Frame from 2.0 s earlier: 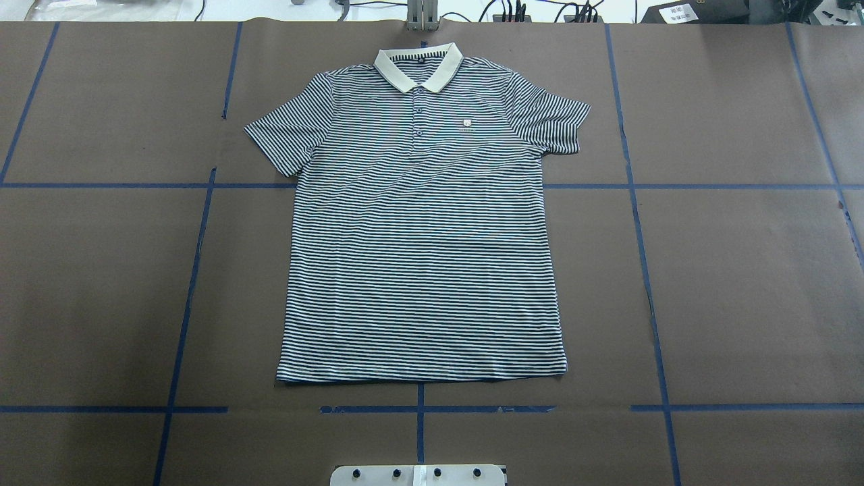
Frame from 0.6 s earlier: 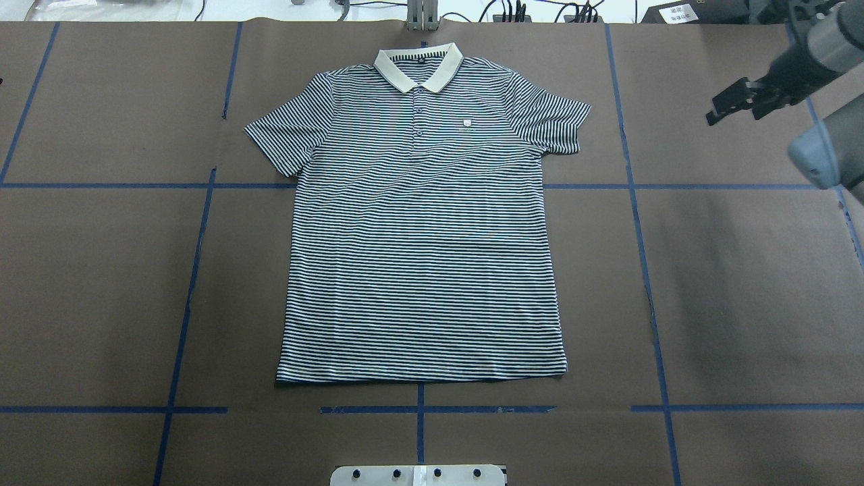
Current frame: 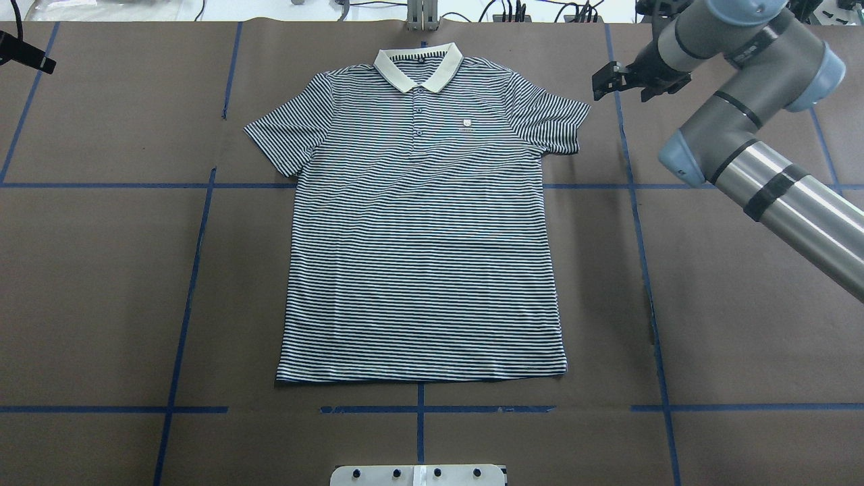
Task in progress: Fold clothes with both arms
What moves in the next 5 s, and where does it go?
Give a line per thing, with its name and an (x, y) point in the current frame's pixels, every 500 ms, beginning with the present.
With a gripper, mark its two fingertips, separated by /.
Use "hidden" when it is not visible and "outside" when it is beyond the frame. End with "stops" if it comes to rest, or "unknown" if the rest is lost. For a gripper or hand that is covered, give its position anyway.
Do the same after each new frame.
robot's left gripper: (1, 47)/(50, 67) (7, 38)/(58, 55) (7, 37)/(59, 53) (8, 37)/(59, 53) (8, 36)/(60, 52) (9, 33)/(61, 49) (10, 33)/(61, 48) (10, 33)/(61, 49) (12, 29)/(64, 45) (70, 38)/(121, 48) (176, 100)/(223, 95)
robot's right gripper: (597, 97)/(640, 98) (574, 103)/(615, 103) (566, 109)/(606, 106) (569, 112)/(604, 109) (582, 113)/(586, 112) (572, 103)/(573, 103) (528, 94)/(529, 94) (480, 96)/(481, 95) (465, 95)/(486, 92) (442, 89)/(488, 91) (490, 86)/(541, 98)

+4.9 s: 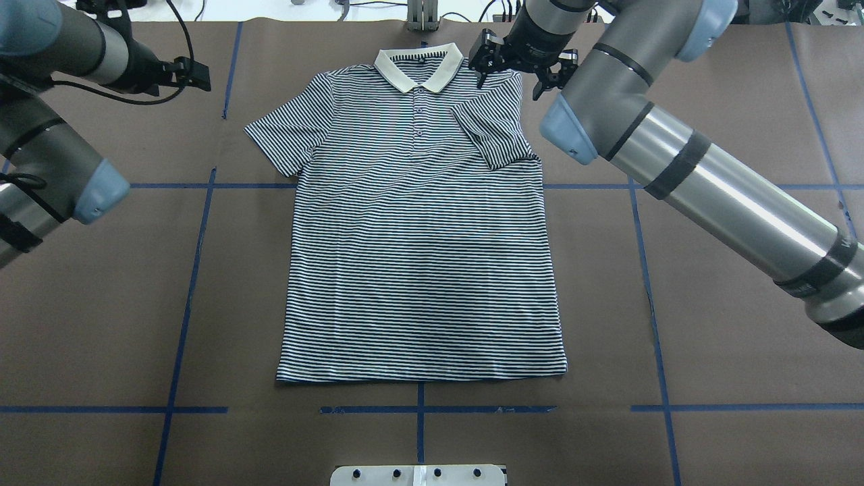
robot's left gripper: (162, 91)/(210, 87) (220, 123)/(265, 119) (228, 124)/(273, 122) (229, 126)/(271, 123) (235, 126)/(273, 123) (250, 124)/(265, 123) (270, 114)/(272, 114) (316, 91)/(317, 91) (372, 121)/(373, 121) (377, 118)/(379, 117) (372, 126)/(409, 113)
robot's right gripper: (480, 85)/(531, 96) (508, 90)/(559, 101) (513, 91)/(563, 102) (513, 92)/(564, 103) (513, 91)/(564, 102) (514, 92)/(565, 102) (516, 92)/(566, 101) (518, 93)/(568, 102) (523, 95)/(573, 104) (526, 96)/(576, 105) (530, 103)/(580, 111)

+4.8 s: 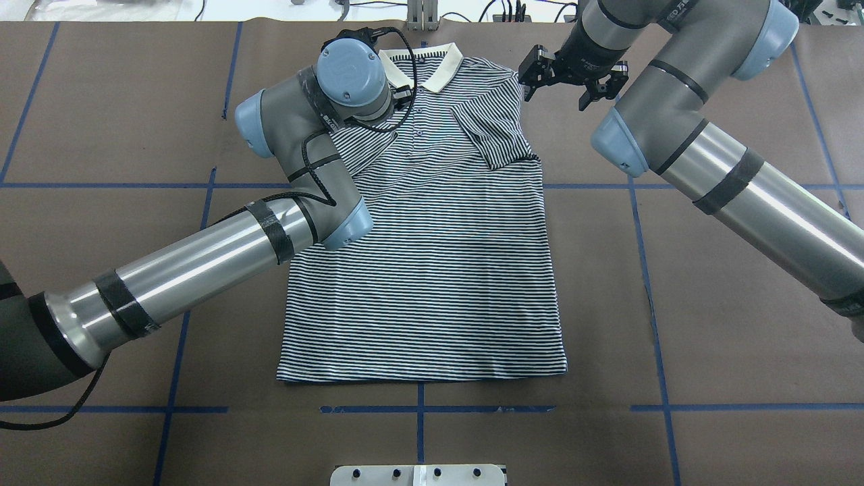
robot's left gripper: (373, 119)/(394, 112) (363, 137)/(409, 124) (293, 151)/(346, 146) (260, 159)/(317, 155) (259, 159)/(316, 155) (259, 159)/(316, 155) (259, 159)/(315, 155) (232, 187)/(288, 179) (213, 289)/(267, 271) (233, 351)/(285, 327) (237, 362)/(288, 339)
robot's right gripper: (528, 99)/(578, 107) (536, 130)/(585, 137) (541, 233)/(592, 243) (525, 326)/(576, 338) (531, 344)/(580, 355) (536, 352)/(570, 360) (551, 356)/(553, 356) (545, 352)/(546, 353) (541, 342)/(542, 342) (539, 336)/(540, 336) (536, 336)/(537, 336)

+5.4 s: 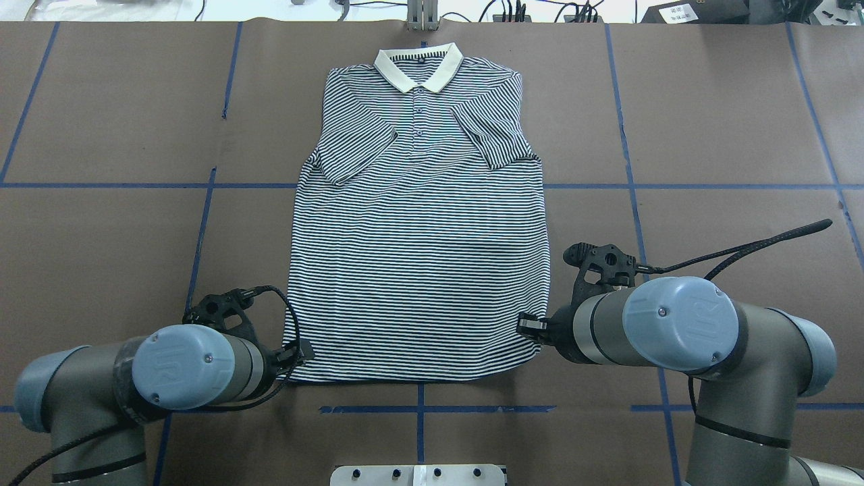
striped polo shirt: (421, 224) (421, 224) (421, 224) (421, 224) (421, 224) (421, 227) (420, 259) (425, 315) (423, 307) (422, 279) (420, 259)
robot's left gripper: (256, 387)/(307, 363) (262, 385)/(312, 361) (264, 382)/(311, 359) (283, 375)/(302, 366) (294, 371)/(299, 369) (298, 370)/(299, 370) (284, 415)/(285, 414) (266, 485)/(267, 485) (262, 471)/(264, 471) (250, 361)/(251, 360) (248, 294)/(249, 293)
robot's right gripper: (536, 335)/(537, 335) (536, 334)/(537, 334) (536, 333)/(537, 333) (537, 331)/(537, 331) (538, 330)/(539, 331) (540, 337)/(541, 338) (558, 371)/(559, 372) (596, 442)/(597, 442) (590, 441)/(591, 441) (546, 298)/(547, 298) (550, 203)/(551, 203)

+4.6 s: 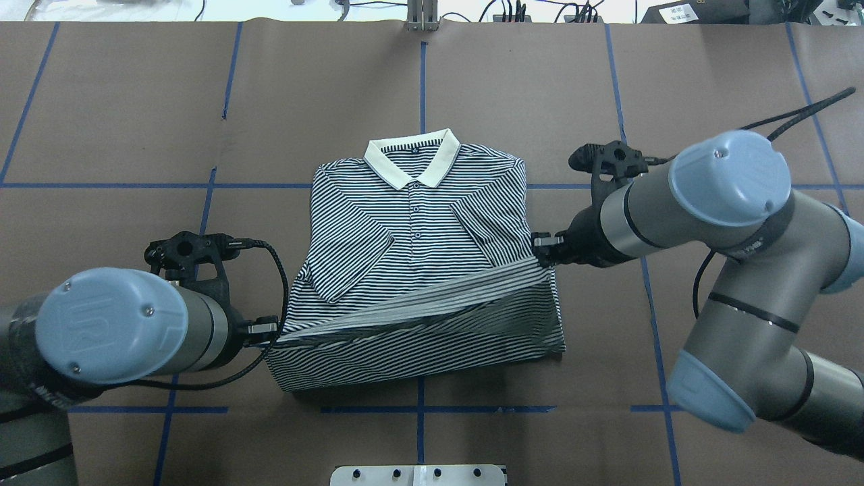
striped polo shirt: (421, 269) (419, 256) (418, 243) (418, 235) stops
robot's left gripper: (245, 340)/(247, 340) (254, 276)/(255, 276) (268, 212)/(269, 212) (269, 183)/(270, 183) (275, 182)/(276, 182) (281, 180)/(283, 180) (273, 178)/(297, 174) (265, 181)/(316, 173) (275, 185)/(327, 177) stops
robot's right gripper: (543, 265)/(544, 265) (551, 193)/(552, 193) (545, 180)/(546, 180) (539, 159)/(540, 159) (537, 143)/(538, 143) (531, 144)/(532, 144) (519, 142)/(546, 146) (526, 162)/(572, 167) (534, 245)/(581, 252) (529, 282)/(576, 287) (539, 290)/(552, 291)

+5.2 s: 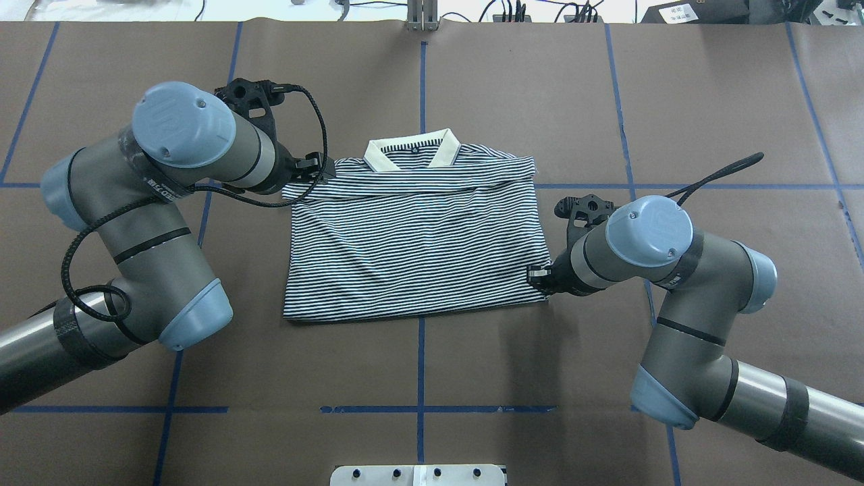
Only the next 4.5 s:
striped polo shirt: (419, 231) (434, 241) (488, 290) (514, 328) (525, 346) stops
robot's left gripper: (272, 186)/(324, 179) (271, 187)/(324, 179) (275, 188)/(327, 180) (280, 192)/(332, 184) (303, 246)/(355, 234) (343, 357)/(392, 332) (349, 367)/(396, 341) (351, 371)/(393, 348) (360, 369)/(387, 354) (376, 361)/(377, 361)
robot's right gripper: (543, 290)/(546, 290) (563, 301)/(564, 301) (626, 383)/(627, 383) (635, 469)/(644, 470) (607, 426)/(651, 434) (589, 336)/(643, 350) (586, 316)/(638, 329) stops

